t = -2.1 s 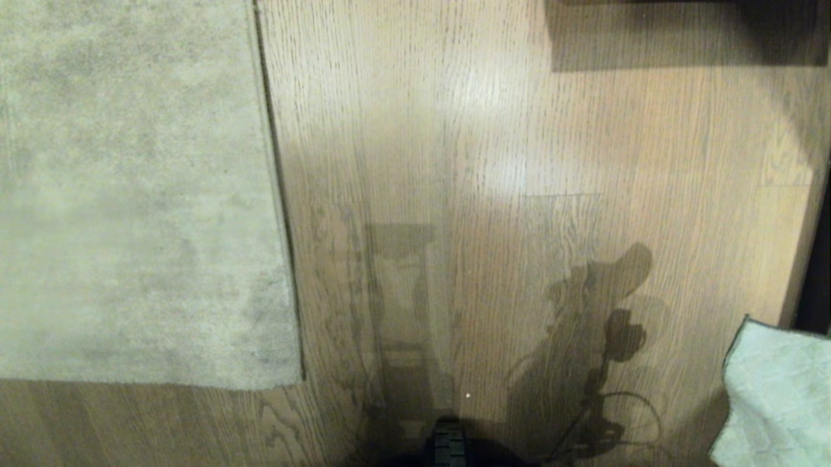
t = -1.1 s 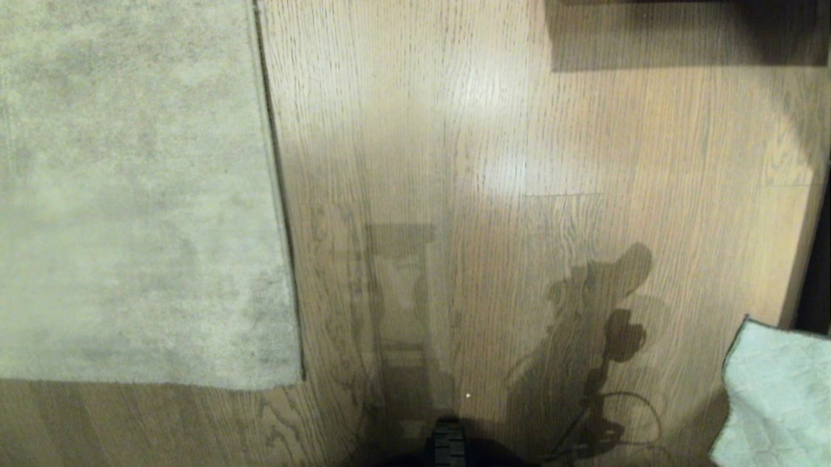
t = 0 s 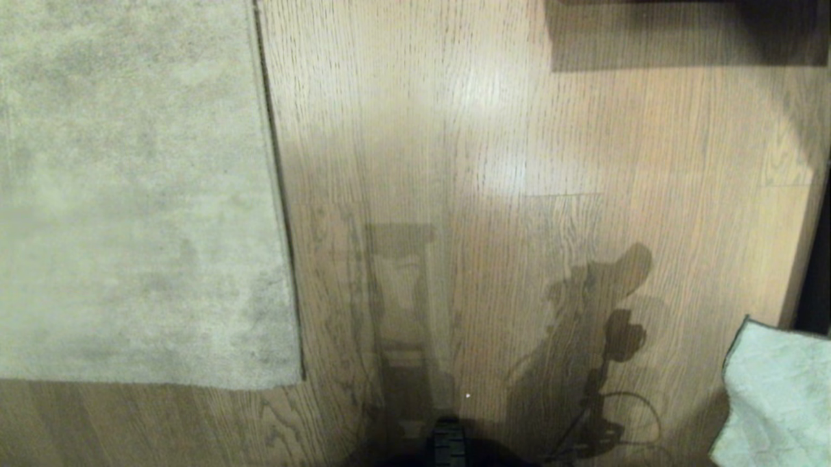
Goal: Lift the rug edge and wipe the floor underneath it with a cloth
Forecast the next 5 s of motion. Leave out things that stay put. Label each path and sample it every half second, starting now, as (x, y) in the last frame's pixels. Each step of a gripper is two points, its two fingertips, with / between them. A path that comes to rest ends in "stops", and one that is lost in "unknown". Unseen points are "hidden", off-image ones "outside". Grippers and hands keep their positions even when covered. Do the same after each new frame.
robot's left gripper: outside outside outside outside (78, 290)/(80, 291) (178, 312)/(180, 313) (244, 340)/(245, 341) (284, 354)/(285, 355) (315, 347)/(317, 348) (293, 366)/(310, 375) (254, 332)/(300, 355)

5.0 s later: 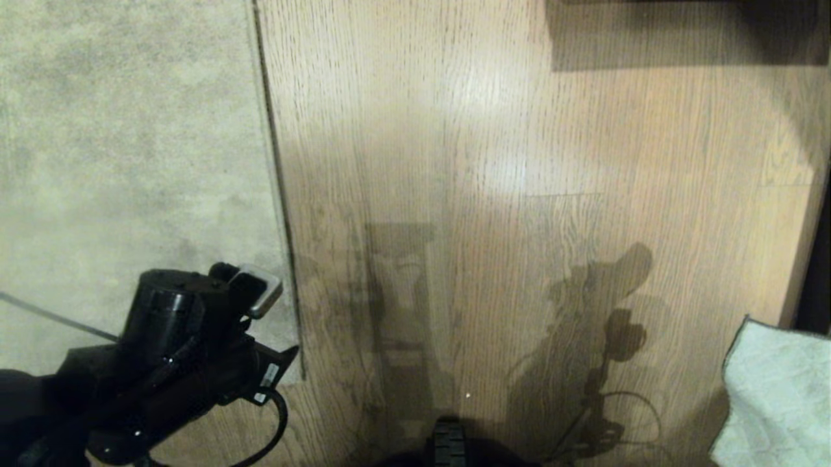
robot's left gripper: (254, 332)/(300, 355) (213, 326)/(273, 352) (227, 285)/(288, 305) (226, 256)/(288, 274) (224, 255)/(286, 273) (213, 250)/(275, 268) (214, 249)/(277, 267) (217, 242)/(282, 261) (228, 249)/(291, 267) (236, 264)/(297, 281) (225, 277)/(286, 292)

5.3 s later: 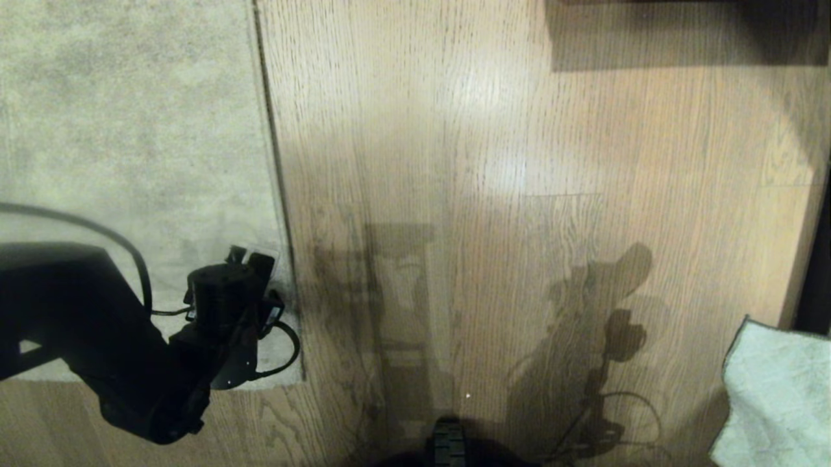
gray rug: (140, 198) (140, 198) (140, 198) (140, 198) (139, 198) (137, 198) (133, 198) (125, 198) (110, 202) (104, 198) (106, 190)
robot's left gripper: (214, 282)/(276, 297) (215, 275)/(279, 289) (235, 262)/(298, 277) (244, 270)/(304, 284) (231, 266)/(291, 277) (208, 267)/(269, 279) (183, 260)/(248, 274) (159, 254)/(229, 272) (122, 266)/(194, 293) (106, 278)/(177, 312) (112, 315)/(183, 346)

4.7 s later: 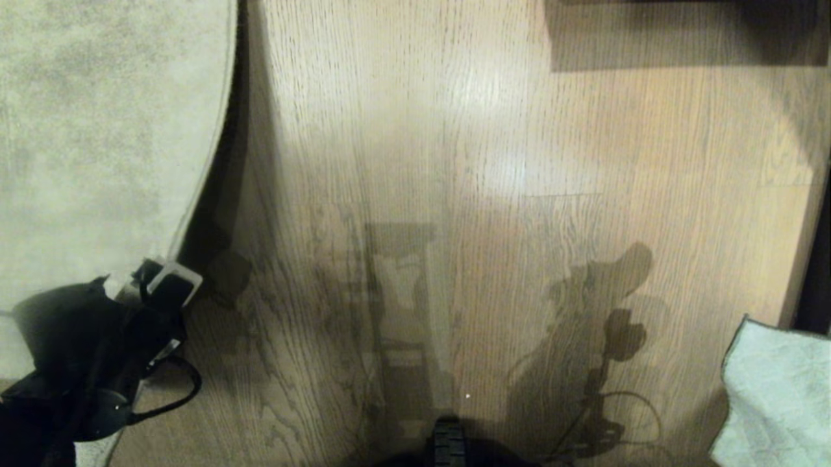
gray rug: (103, 196) (110, 185) (114, 180) (116, 175) (117, 170) (120, 163) (123, 160) (122, 160) (122, 161) (121, 162) (132, 173)
robot's left gripper: (109, 288)/(180, 321) (112, 327)/(182, 360) (115, 342)/(179, 368) (146, 350)/(151, 352) (144, 337)/(150, 339) (143, 322)/(149, 323) (137, 308)/(144, 309) (133, 310)/(140, 310) (131, 314)/(139, 315) (131, 321)/(139, 322) (131, 321)/(139, 321)

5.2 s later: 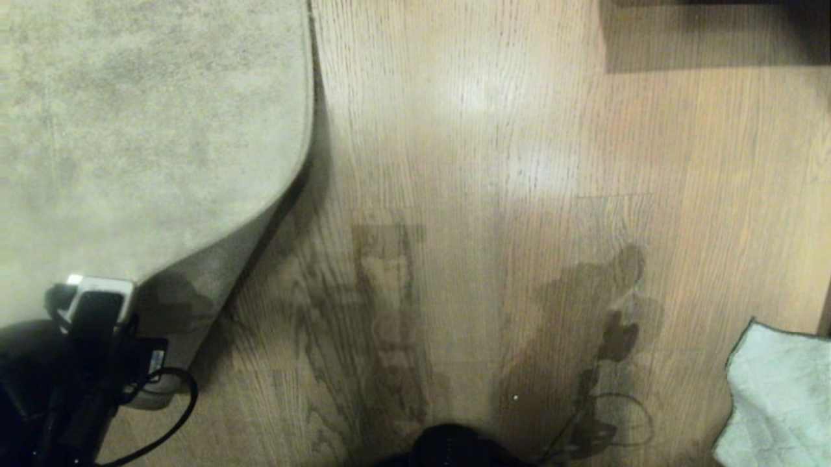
gray rug: (139, 180) (149, 185) (153, 186) (159, 183) stops
light blue cloth: (780, 400) (778, 398) (778, 398) (778, 398) (778, 398) (778, 398) (778, 398) (778, 398) (776, 399) (770, 384) (760, 359)
robot's left gripper: (131, 321)/(139, 321) (131, 324)/(139, 324) (140, 320)/(147, 320) (156, 288)/(162, 289) (155, 268)/(161, 269) (146, 262)/(153, 263) (143, 260)/(150, 261) (138, 261)/(145, 262) stops

